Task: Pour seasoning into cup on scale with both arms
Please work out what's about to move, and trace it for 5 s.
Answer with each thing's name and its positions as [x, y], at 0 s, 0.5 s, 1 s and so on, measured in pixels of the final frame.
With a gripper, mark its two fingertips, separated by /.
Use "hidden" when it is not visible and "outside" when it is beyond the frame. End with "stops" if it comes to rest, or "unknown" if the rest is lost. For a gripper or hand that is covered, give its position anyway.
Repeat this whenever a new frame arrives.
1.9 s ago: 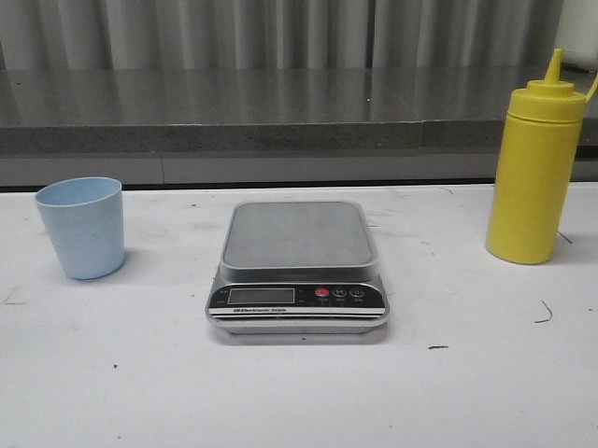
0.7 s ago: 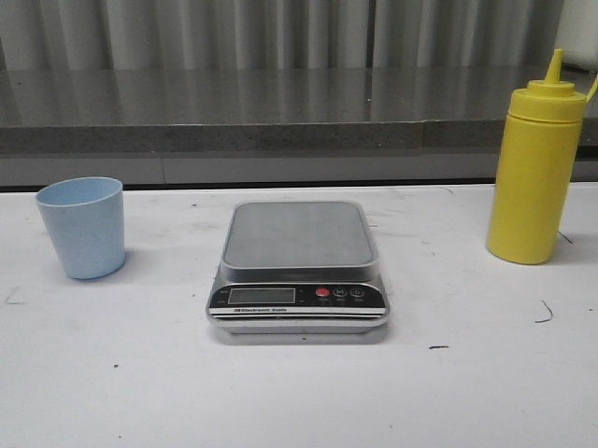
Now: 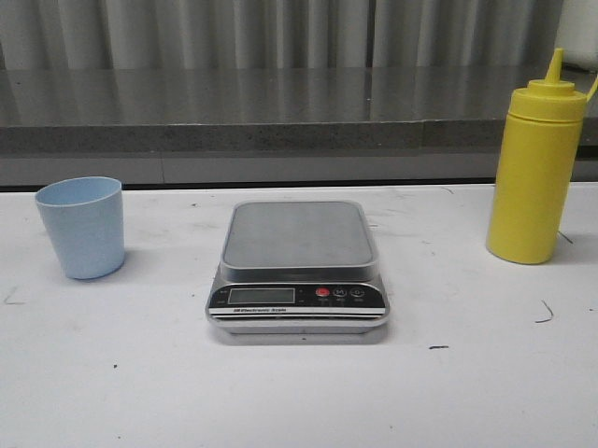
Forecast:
light blue cup: [83, 228] [83, 228] [83, 228] [83, 226] [85, 218] [87, 209] [188, 191] [280, 178] [286, 188] stops
robot's left gripper: outside outside outside outside/[57, 189] [44, 247]/[89, 251] [73, 240]/[76, 241] [160, 135]/[163, 135] [264, 196]/[267, 197] [270, 206]/[279, 207] [245, 149]/[280, 150] [20, 4]/[66, 12]

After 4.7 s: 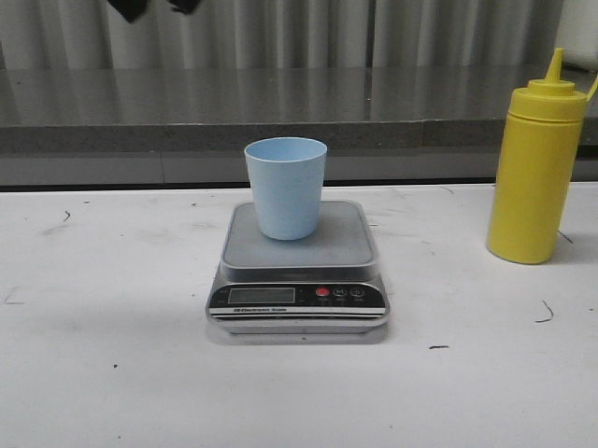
yellow squeeze bottle: [534, 170] [534, 170] [534, 170] [534, 170] [534, 170] [534, 170] [535, 169] [533, 147] [500, 82] [451, 85] [443, 83]
robot's left gripper: [186, 74]/[224, 75] outside outside stops
robot's right gripper: outside outside outside outside outside [567, 256]/outside [532, 250]/[591, 251] [531, 239]/[584, 238] [522, 193]/[553, 155] [494, 190]/[487, 139] [495, 181]/[472, 135]

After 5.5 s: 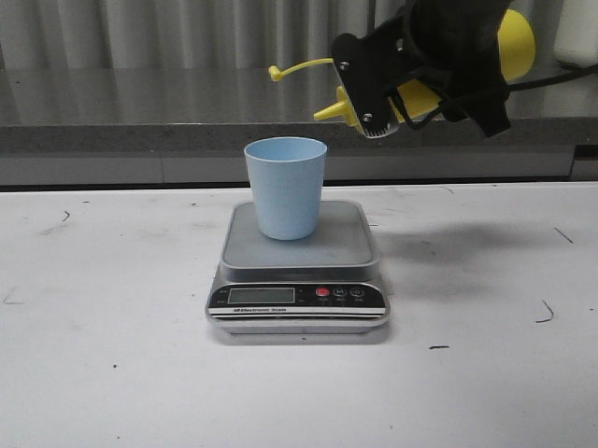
yellow squeeze bottle: [436, 74] [433, 46] [553, 25] [560, 79] [542, 121] [533, 151] [535, 172] [541, 174] stops
robot's right gripper: [488, 163]/[466, 117] [471, 163]/[474, 112] [561, 91]/outside [578, 182]/outside [536, 209]/[588, 201] [528, 241]/[577, 237] [523, 237]/[579, 233] [547, 258]/outside outside outside outside

